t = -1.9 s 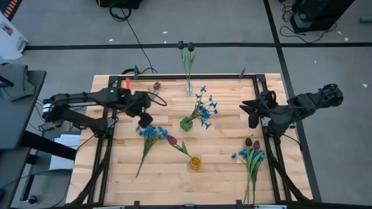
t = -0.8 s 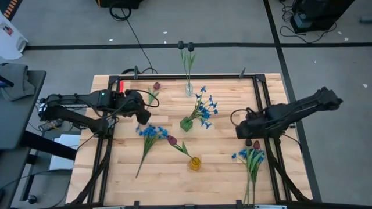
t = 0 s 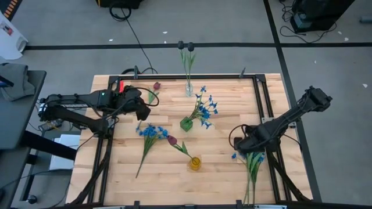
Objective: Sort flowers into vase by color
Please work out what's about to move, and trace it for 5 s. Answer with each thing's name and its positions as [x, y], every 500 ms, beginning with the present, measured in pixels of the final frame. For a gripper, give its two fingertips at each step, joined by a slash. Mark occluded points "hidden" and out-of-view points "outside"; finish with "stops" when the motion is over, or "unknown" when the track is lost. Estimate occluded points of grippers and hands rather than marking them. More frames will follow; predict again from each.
blue flower bunch: [252, 163] [252, 163] [252, 163] [252, 163] [251, 163] [248, 163] [249, 159] [254, 152] [258, 143] [258, 133] [248, 118]
purple tulip: [252, 165] [252, 165] [252, 165] [252, 165] [251, 165] [249, 166] [245, 163] [239, 158] [235, 156] stops
black tulip: [249, 162] [249, 162] [249, 162] [249, 162] [248, 162] [246, 163] [244, 161] [243, 154] [243, 150] stops
robot's right gripper: [249, 151]/[255, 151] [242, 156]/[247, 157] [247, 177]/[252, 176] [258, 174]/[263, 173] [251, 179]/[257, 178] [251, 178]/[253, 178] [259, 176]/[259, 175] [262, 161]/[262, 161] [261, 157]/[261, 157] [261, 148]/[261, 148] [243, 132]/[244, 132]

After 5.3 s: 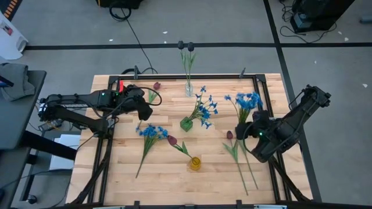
blue flower bunch: [246, 110] [249, 92] [257, 76] [242, 65] [221, 59] [200, 65] [186, 76] [182, 81] stops
robot's left gripper: [138, 95]/[149, 104] [143, 94]/[153, 104] [152, 93]/[161, 103] [161, 98]/[166, 112] [161, 101]/[164, 115] [158, 101]/[163, 114] [157, 100]/[162, 114] [155, 100]/[160, 114] [155, 100]/[160, 113] [168, 96]/[174, 108] [177, 93]/[181, 101]
robot's right gripper: [241, 123]/[241, 123] [241, 103]/[242, 103] [250, 82]/[250, 82] [228, 77]/[228, 76] [210, 71]/[210, 71] [196, 79]/[196, 78] [185, 91]/[185, 91] [182, 95]/[182, 95] [183, 96]/[183, 96] [182, 94]/[182, 94] [183, 93]/[183, 93]

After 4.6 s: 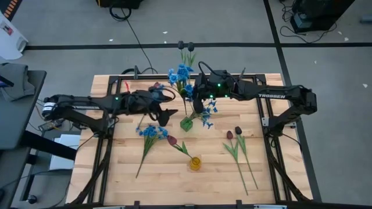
blue flower bunch: [181, 81] [182, 80] [182, 80] [182, 79] [183, 80] [183, 80] [183, 80] [183, 79] [184, 79] [181, 74] [174, 85]
robot's left gripper: [171, 98]/[177, 110] [177, 94]/[180, 101] [177, 94]/[179, 101] [185, 100]/[185, 109] [184, 97]/[185, 103] [184, 96]/[184, 100] [184, 97]/[184, 99] [184, 99]/[184, 99] [183, 99]/[183, 100] [182, 92]/[182, 92] [179, 101]/[179, 101]
robot's right gripper: [182, 94]/[182, 94] [183, 92]/[183, 92] [181, 92]/[181, 92] [180, 93]/[180, 93] [181, 95]/[181, 95] [181, 94]/[181, 94] [181, 95]/[181, 94] [181, 95]/[181, 94] [187, 92]/[189, 86] [209, 80]/[212, 73] [221, 71]/[225, 65]

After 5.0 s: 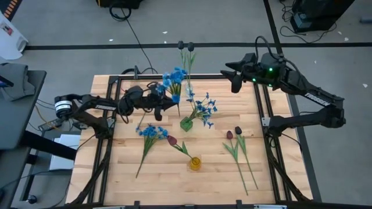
blue flower bunch: [174, 85] [177, 88] [179, 90] [184, 90] [187, 92] [189, 93] [190, 96] [191, 98] stops
dark blue flower bunch: [202, 111] [202, 111] [202, 111] [204, 111] [204, 111] [204, 110] [202, 107] [201, 103] stops
robot's left gripper: [179, 101]/[179, 101] [182, 105]/[182, 105] [184, 107]/[184, 107] [188, 107]/[187, 107] [188, 104]/[188, 104] [190, 107]/[190, 108] [189, 108]/[189, 109] [190, 107]/[189, 111] [188, 108]/[187, 116] [182, 106]/[180, 109] [178, 113]/[179, 112]

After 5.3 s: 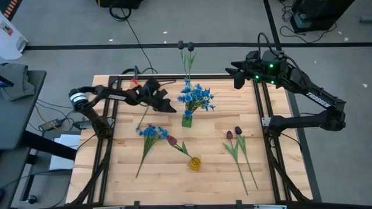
blue flower bunch: [150, 140] [150, 140] [150, 140] [150, 140] [150, 140] [150, 140] [150, 140] [151, 141] [153, 141] [159, 137] [155, 115]
robot's left gripper: [174, 112]/[177, 112] [158, 103]/[163, 107] [147, 103]/[152, 109] [140, 106]/[146, 110] [137, 126]/[143, 130] [140, 141]/[147, 145] [144, 147]/[151, 151] [143, 147]/[150, 151] [146, 149]/[147, 150] [155, 149]/[156, 149] [154, 129]/[155, 129]
robot's right gripper: [225, 69]/[230, 64] [225, 69]/[230, 64] [227, 77]/[233, 72] [230, 89]/[236, 84] [230, 89]/[236, 85] [229, 88]/[235, 84] [229, 89]/[234, 85] [229, 90]/[234, 86] [232, 86]/[236, 81] stops

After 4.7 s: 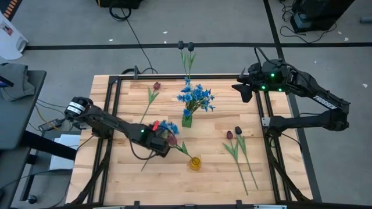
blue flower bunch: [162, 135] [151, 102] [153, 92] [173, 99] [179, 96] [181, 95] [181, 96] [183, 98] [184, 101] [185, 106] [181, 110]
robot's left gripper: [157, 144]/[157, 144] [152, 115]/[153, 115] [160, 99]/[161, 99] [173, 107]/[174, 108] [182, 105]/[182, 106] [179, 99]/[179, 100] [184, 102]/[184, 103] [184, 104]/[184, 105] [186, 108]/[186, 109] [187, 109]/[187, 111] [186, 108]/[188, 115]

